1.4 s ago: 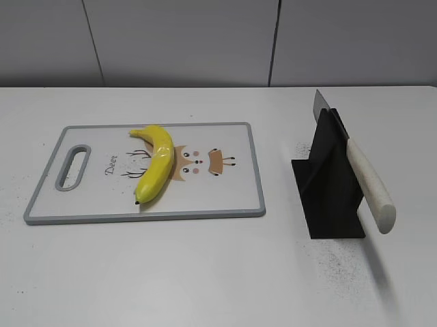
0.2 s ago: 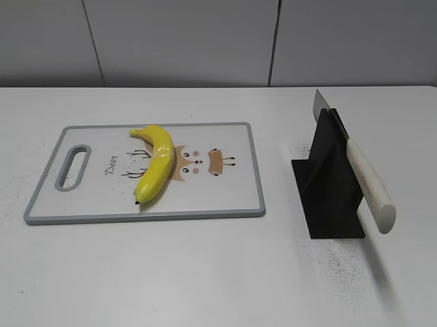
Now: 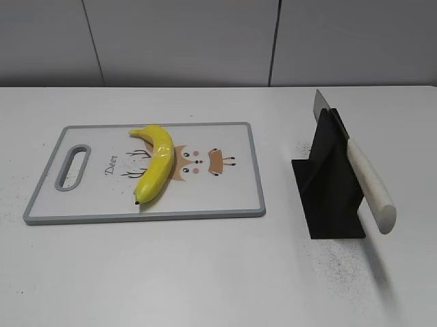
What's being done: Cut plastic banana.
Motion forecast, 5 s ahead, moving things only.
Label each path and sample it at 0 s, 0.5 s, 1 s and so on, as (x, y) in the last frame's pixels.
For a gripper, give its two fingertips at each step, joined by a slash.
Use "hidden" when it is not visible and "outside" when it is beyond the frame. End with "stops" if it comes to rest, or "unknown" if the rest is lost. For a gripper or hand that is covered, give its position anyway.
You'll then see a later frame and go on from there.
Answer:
white-handled knife: (355, 161) (355, 161) (355, 161) (355, 161) (355, 161) (355, 161) (356, 161) (369, 137) (380, 84) (348, 36) (260, 62)
robot's right gripper: outside outside outside (434, 172)/outside (368, 181)/(410, 179) (351, 208)/(390, 207) (361, 210)/(374, 210) (372, 188)/(386, 188) (388, 128)/(403, 129) (374, 73)/(385, 68) (318, 89)/(320, 81)

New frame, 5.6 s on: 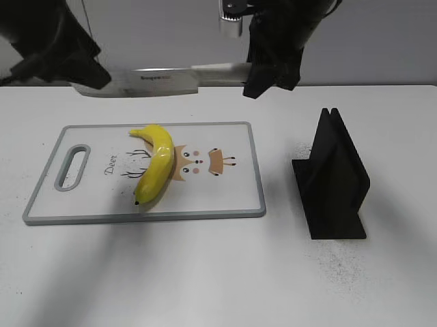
white-handled knife: (176, 80) (175, 87) (179, 104) (182, 122) (186, 140) (181, 113) (177, 84) (180, 77) (203, 67) (260, 31) (301, 37)
robot's left gripper: (98, 51)/(106, 86) (110, 75)/(114, 97) (115, 84)/(118, 98) (122, 106)/(122, 106) (137, 145)/(137, 146) (131, 131)/(131, 132) (116, 80)/(116, 81) (112, 61)/(115, 78) (74, 14)/(101, 41) outside/(5, 62) outside
robot's right gripper: (249, 93)/(248, 85) (241, 92)/(240, 84) (237, 97)/(236, 89) (234, 98)/(233, 90) (239, 159)/(239, 153) (238, 140)/(237, 133) (246, 90)/(246, 82) (250, 85)/(250, 77) (266, 81)/(267, 73) (286, 48)/(295, 43) (325, 72)/(337, 69)

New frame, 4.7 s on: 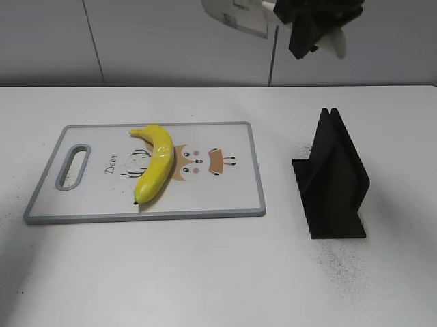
white-handled knife: (275, 20) (322, 50) (369, 80) (381, 97) (381, 110) (381, 121) (375, 127) (366, 146) (360, 160) (359, 168) (359, 168)
robot's right gripper: (298, 49)/(308, 46) (342, 86)/(355, 84) (379, 120)/(393, 120) (391, 149)/(406, 149) (389, 157)/(403, 157) (388, 160)/(403, 160) (384, 157)/(399, 158) (368, 185)/(382, 185) (366, 193)/(380, 194) (334, 169)/(386, 168) (381, 83)/(434, 62)

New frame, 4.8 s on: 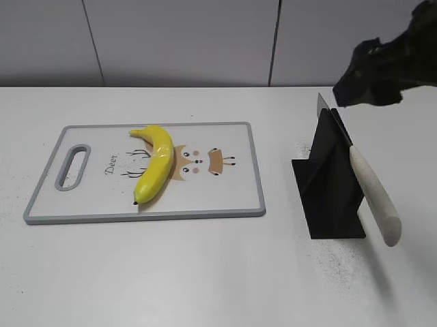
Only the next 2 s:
robot's right gripper: (346, 92)/(399, 78) outside outside outside outside

